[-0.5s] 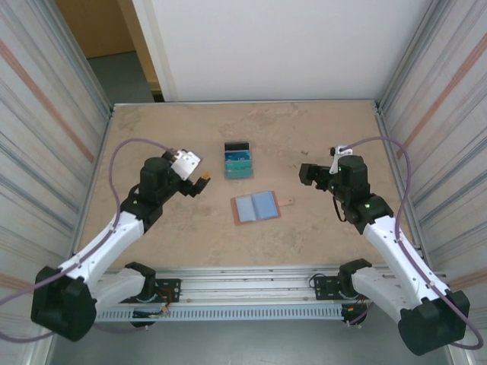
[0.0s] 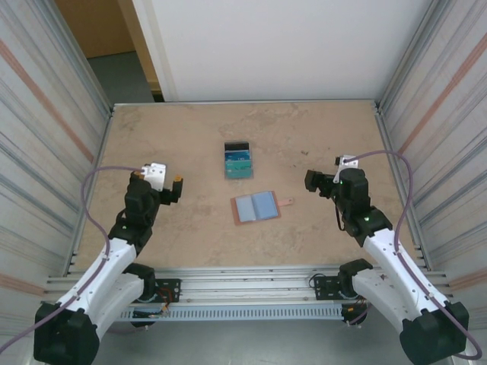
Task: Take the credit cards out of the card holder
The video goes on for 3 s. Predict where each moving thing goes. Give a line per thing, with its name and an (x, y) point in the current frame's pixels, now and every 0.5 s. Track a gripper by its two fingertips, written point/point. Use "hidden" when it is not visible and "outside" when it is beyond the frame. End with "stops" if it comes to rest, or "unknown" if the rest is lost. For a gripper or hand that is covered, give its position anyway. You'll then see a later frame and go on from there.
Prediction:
robot's right gripper: (312, 171)/(339, 174) (317, 176)/(345, 177) (326, 171)/(354, 173) (323, 173)/(349, 175) (324, 170)/(348, 172) stops

